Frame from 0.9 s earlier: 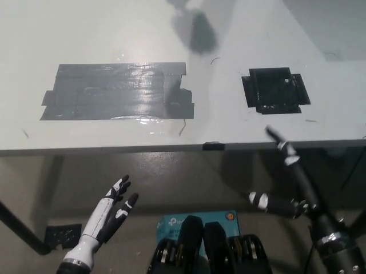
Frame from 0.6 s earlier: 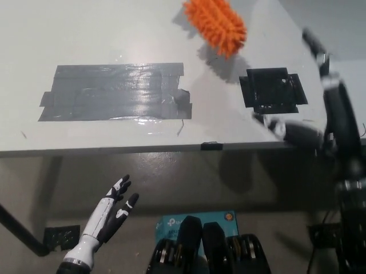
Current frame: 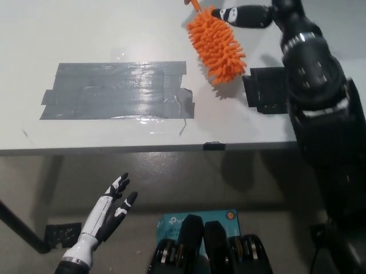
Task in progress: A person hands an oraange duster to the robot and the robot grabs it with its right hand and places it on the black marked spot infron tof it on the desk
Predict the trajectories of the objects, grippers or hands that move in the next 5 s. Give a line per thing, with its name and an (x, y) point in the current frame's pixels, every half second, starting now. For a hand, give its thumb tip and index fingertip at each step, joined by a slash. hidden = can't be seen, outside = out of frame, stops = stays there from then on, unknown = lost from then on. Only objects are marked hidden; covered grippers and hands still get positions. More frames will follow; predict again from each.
orange duster: (214, 39) (219, 35) (220, 37) (228, 46) (241, 25) (272, 10) (285, 58) (284, 84) (284, 87) stops
left robot hand: (136, 192)/(127, 173) (136, 190)/(128, 170) (139, 179)/(130, 157) (139, 177)/(131, 157) (139, 177)/(131, 156) (140, 178)/(131, 156) (139, 179)/(130, 158) (139, 181)/(131, 160) (141, 182)/(132, 161) (141, 183)/(132, 162) (141, 188)/(131, 167)
right robot hand: (212, 13)/(260, 0) (216, 41)/(238, 0) (200, 63)/(229, 23) (219, 68)/(235, 38) (234, 43)/(247, 18) (261, 27)/(279, 0) (278, 79)/(294, 52) (275, 96)/(287, 60) (272, 77)/(284, 30) (310, 3)/(352, 0) (293, 126)/(326, 77)
human hand: (195, 0)/(186, 3) (198, 0)/(189, 0) (200, 0)/(191, 2) (203, 10)/(195, 4) outside outside outside outside outside outside outside

